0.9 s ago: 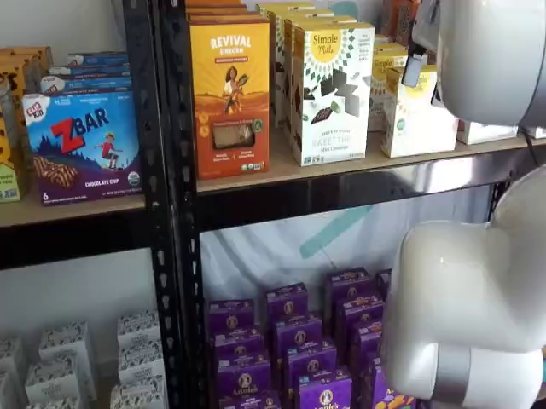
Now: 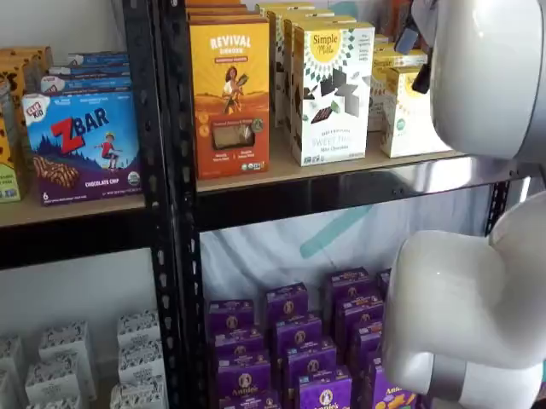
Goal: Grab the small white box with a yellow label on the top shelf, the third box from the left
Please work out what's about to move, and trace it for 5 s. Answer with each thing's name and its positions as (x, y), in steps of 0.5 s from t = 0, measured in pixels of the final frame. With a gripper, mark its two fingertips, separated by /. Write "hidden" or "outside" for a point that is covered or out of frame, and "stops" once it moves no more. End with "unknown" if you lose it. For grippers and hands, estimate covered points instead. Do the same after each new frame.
small white box with yellow label: (420, 112) (420, 112) (420, 112) (420, 112) (420, 112) (421, 112) (422, 112) (423, 112) (426, 118) (432, 126) (441, 135)
robot gripper with black fingers: (401, 52)/(420, 91) (403, 58)/(422, 95) (402, 69)/(422, 105) (404, 74)/(425, 109) (404, 75)/(426, 111) (407, 80)/(423, 109) (410, 85)/(421, 108) (412, 87)/(421, 106) (417, 91)/(426, 111) (424, 98)/(433, 117) (433, 105)/(442, 125)

